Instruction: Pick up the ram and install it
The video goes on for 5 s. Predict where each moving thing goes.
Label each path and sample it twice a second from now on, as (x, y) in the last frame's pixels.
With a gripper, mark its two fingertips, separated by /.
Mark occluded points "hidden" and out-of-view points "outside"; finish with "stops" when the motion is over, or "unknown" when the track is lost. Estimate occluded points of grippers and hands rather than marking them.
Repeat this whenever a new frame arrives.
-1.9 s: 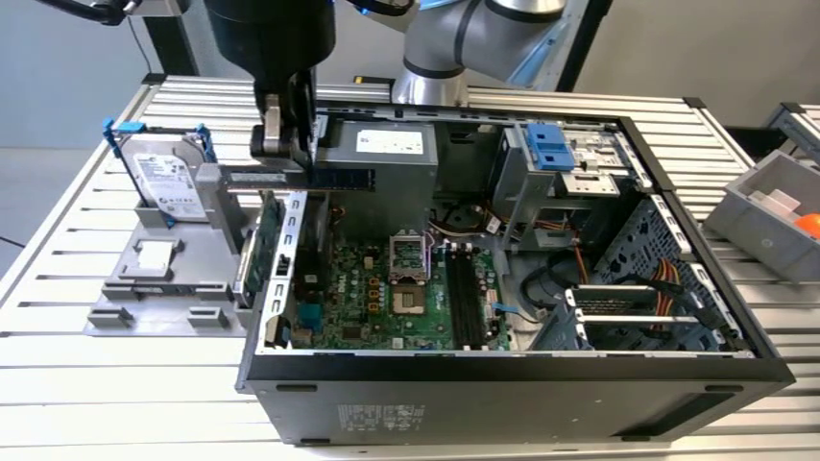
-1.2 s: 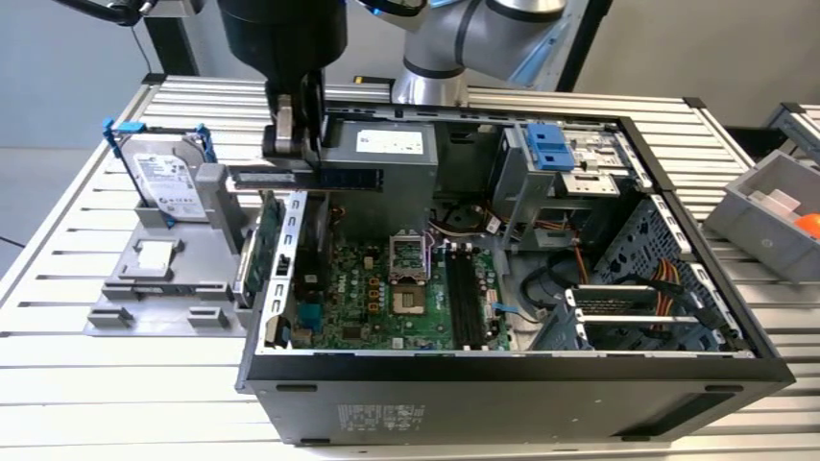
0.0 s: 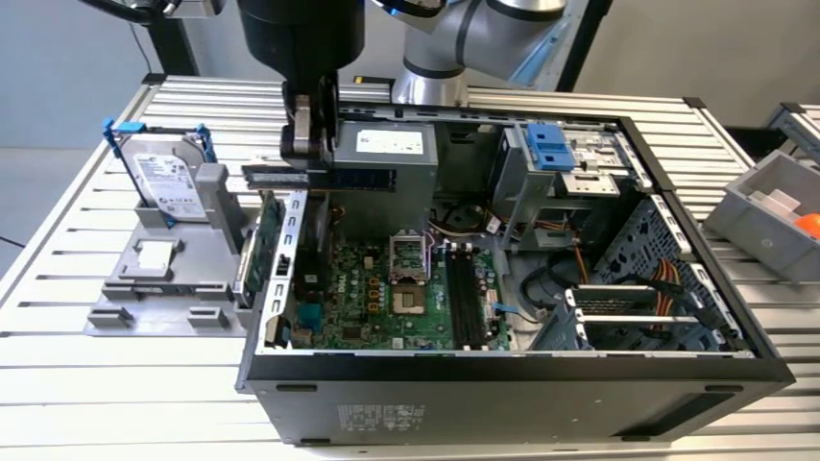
RAM stick: (319, 179) (324, 179) (328, 179) (333, 179) (337, 179) (342, 179) (347, 179) (351, 179) (355, 179) stops
gripper: (324, 179)/(324, 179) (329, 179)/(329, 179) (333, 179)/(333, 179) (338, 179)/(338, 179) (342, 179)/(342, 179) (346, 179)/(346, 179) (351, 179)/(351, 179) (357, 179)/(357, 179) (362, 179)/(362, 179) stops

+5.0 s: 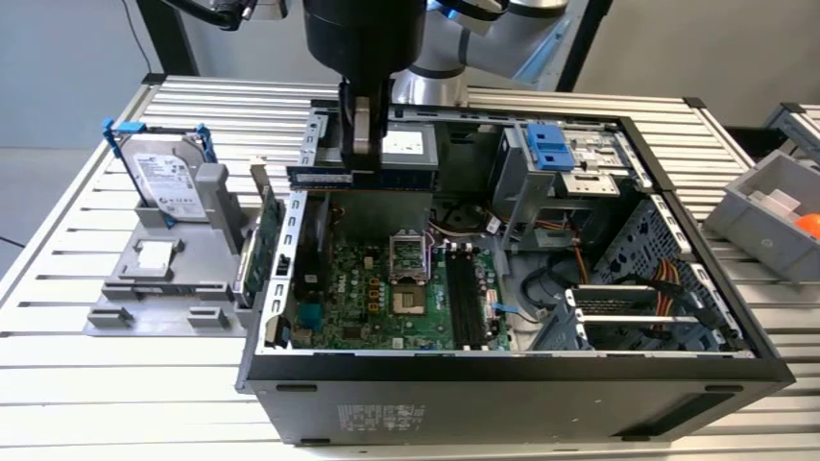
RAM stick: (360, 179) (362, 179) (365, 179) (368, 179) (371, 179) (373, 179) (375, 179) (379, 179) (384, 179) (388, 179) (391, 179)
gripper: (367, 180)/(367, 180) (368, 180)/(368, 180) (371, 180)/(371, 180) (375, 180)/(375, 180) (378, 180)/(378, 180) (378, 179)/(378, 179) (379, 179)/(379, 179) (383, 180)/(383, 180) (388, 180)/(388, 180) (391, 180)/(391, 180) (396, 180)/(396, 180)

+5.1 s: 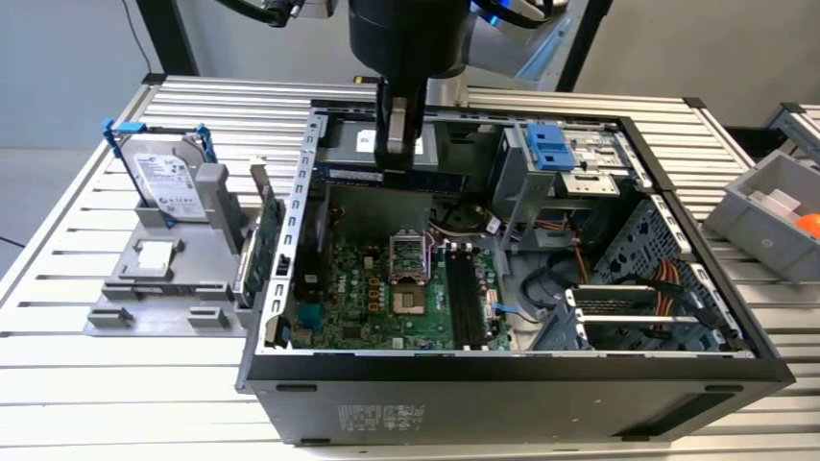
RAM stick: (392, 179) (401, 179) (415, 178) (423, 179) (430, 179) (436, 179) (440, 179) (443, 179) (447, 179) (452, 179) (459, 179)
gripper: (397, 179)/(397, 179) (405, 179)/(405, 179) (418, 180)/(418, 180) (427, 180)/(427, 180) (433, 180)/(433, 180) (438, 180)/(438, 180) (442, 180)/(442, 180) (445, 180)/(445, 180) (448, 180)/(448, 180) (454, 180)/(454, 180) (460, 181)/(460, 181)

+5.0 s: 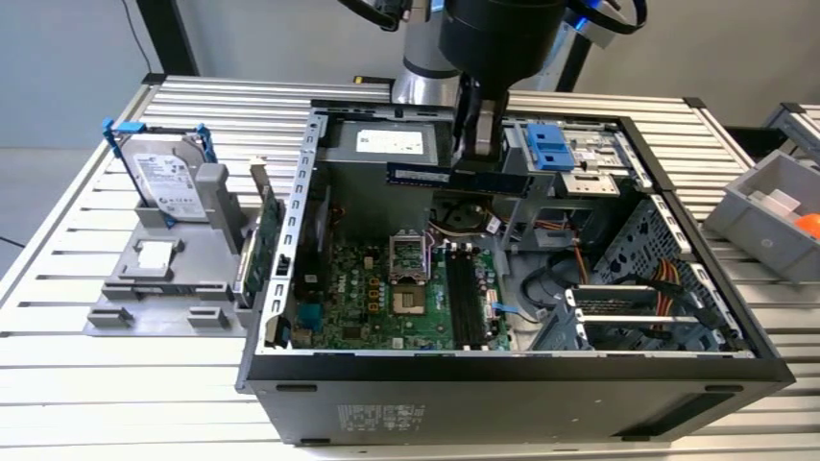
RAM stick: (459, 179) (464, 179) (469, 179) (473, 179) stops

